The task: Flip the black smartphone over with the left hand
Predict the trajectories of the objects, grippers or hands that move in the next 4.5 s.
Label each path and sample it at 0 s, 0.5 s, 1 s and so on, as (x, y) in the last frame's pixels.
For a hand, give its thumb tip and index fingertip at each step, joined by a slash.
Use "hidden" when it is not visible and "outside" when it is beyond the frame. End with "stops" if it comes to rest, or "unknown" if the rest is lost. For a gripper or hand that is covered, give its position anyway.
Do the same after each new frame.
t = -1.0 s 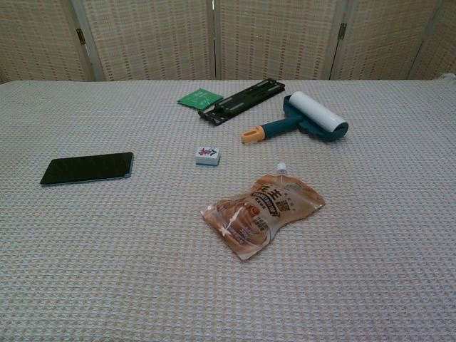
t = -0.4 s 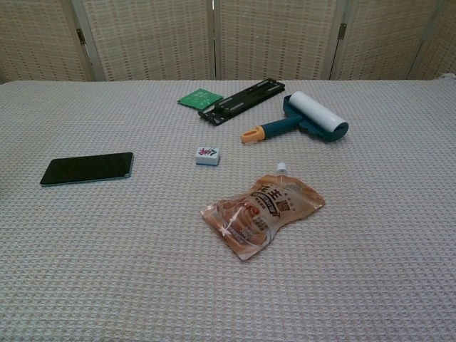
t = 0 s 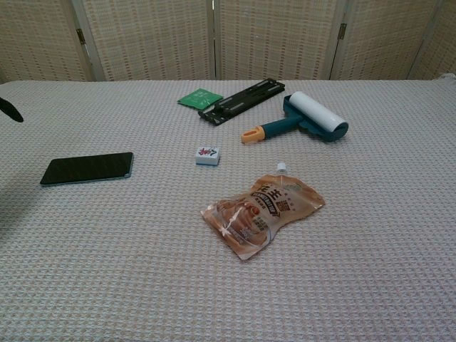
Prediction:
black smartphone with teal back: (88, 168) (88, 168) (88, 168) (88, 168) (88, 167) (87, 167) (82, 158) (76, 138) (75, 142) (75, 143)
left robot hand: (0, 170)/(22, 120) (39, 176)/(71, 132) (64, 183)/(87, 145) (75, 187)/(91, 153) (78, 186)/(91, 157) (78, 182)/(89, 157) (71, 165)/(76, 154) (65, 135)/(67, 128) (56, 111)/(64, 89) outside

